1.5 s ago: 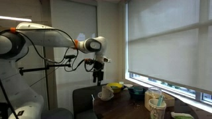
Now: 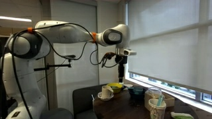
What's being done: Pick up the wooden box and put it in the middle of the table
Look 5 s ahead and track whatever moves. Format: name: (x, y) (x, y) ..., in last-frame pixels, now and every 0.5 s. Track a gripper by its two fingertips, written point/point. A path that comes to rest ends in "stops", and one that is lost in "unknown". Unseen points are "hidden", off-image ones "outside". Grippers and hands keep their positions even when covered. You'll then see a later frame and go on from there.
gripper: (120, 82)/(120, 78) (136, 72)/(130, 70) (138, 69)/(131, 68) (147, 72)/(140, 71) (154, 79)/(145, 78) (152, 82)/(143, 80) (147, 87)/(140, 83) (149, 91)/(145, 86) (154, 89)/(148, 85) (153, 92)/(147, 88) (153, 94)/(148, 91)

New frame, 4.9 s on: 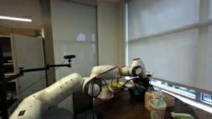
wooden box: (162, 99) (165, 97) (168, 94) (170, 89) (168, 72) (157, 63) (145, 66) (135, 70) (120, 73) (119, 74) (120, 79)
gripper: (153, 94)/(148, 90) (152, 95)/(149, 93) (154, 94)/(153, 94) (162, 87)/(162, 87) (163, 72)/(162, 72) (149, 61)/(149, 61) (138, 64)/(138, 64) (132, 67)/(132, 67) (121, 71)/(121, 71) (120, 72)/(121, 72) (123, 80)/(123, 80)

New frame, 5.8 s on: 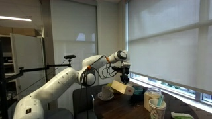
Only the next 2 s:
wooden box: (123, 88) (127, 90) (128, 93) (129, 96) (131, 99)
gripper: (125, 87)/(125, 87) (129, 89)/(129, 90) (132, 90)/(132, 90) (133, 91)/(133, 91) (132, 88)/(135, 87)

